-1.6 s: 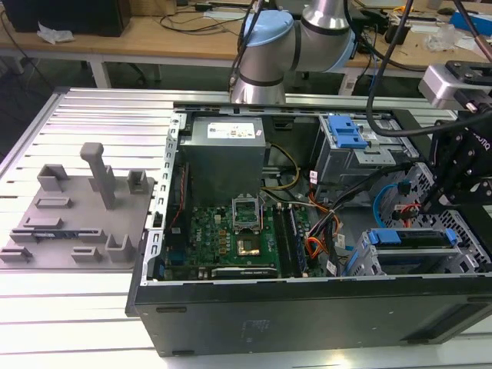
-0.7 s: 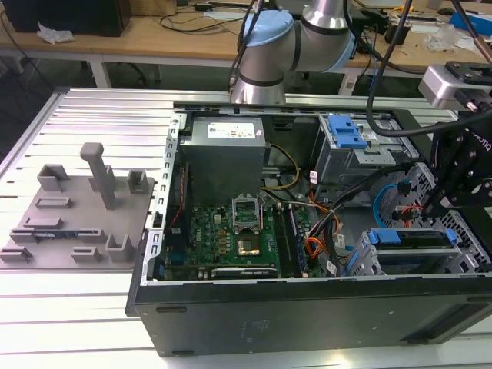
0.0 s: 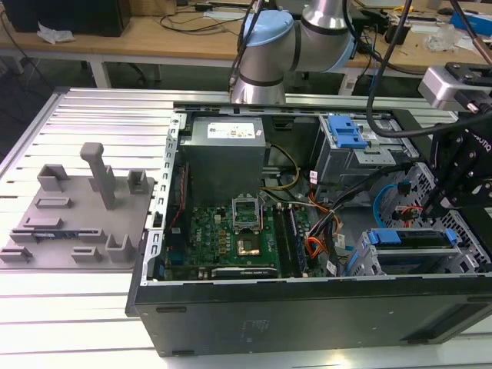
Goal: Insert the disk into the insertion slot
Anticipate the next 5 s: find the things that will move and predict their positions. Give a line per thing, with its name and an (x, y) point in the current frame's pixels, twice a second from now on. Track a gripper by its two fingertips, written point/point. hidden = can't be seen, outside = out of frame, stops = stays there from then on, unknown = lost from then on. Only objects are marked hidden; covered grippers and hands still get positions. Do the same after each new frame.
gripper: (433, 211)/(435, 215) (434, 214)/(436, 218) (434, 217)/(437, 222) stops

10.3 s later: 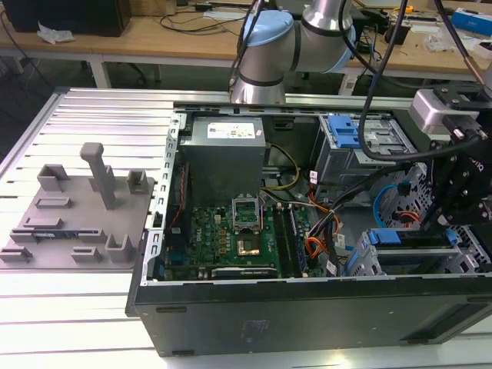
gripper: (431, 228)/(434, 232) (430, 229)/(432, 233) (429, 230)/(432, 234) (430, 222)/(437, 236) (444, 201)/(452, 214) (444, 198)/(452, 210) stops

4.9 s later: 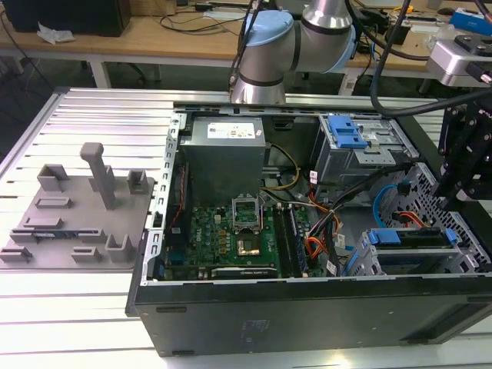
gripper: (443, 198)/(451, 210) (442, 196)/(450, 209) (437, 190)/(446, 202) (433, 185)/(442, 195) (425, 183)/(435, 192) (410, 179)/(418, 187) (407, 184)/(415, 191) (405, 186)/(414, 194) (402, 188)/(410, 196) (401, 189)/(409, 196) (404, 192)/(406, 194)

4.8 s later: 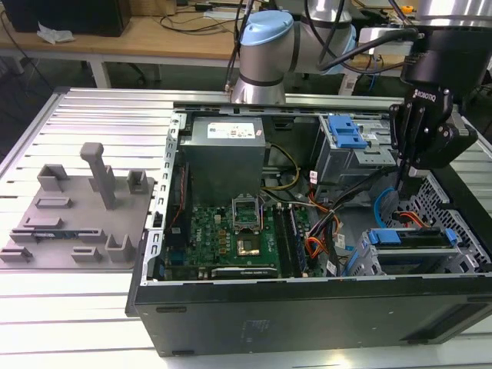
blue SATA data cable: (383, 200) (383, 202) (382, 202) (381, 201) (382, 201) (386, 202) (391, 205) (392, 207) stops
gripper: (404, 192)/(406, 194) (406, 199)/(409, 202) (403, 198)/(405, 201) (401, 196)/(403, 199) (402, 196)/(404, 199) (417, 203)/(419, 207) (421, 211)/(423, 215) (420, 218)/(422, 222) (422, 219)/(424, 224) stops

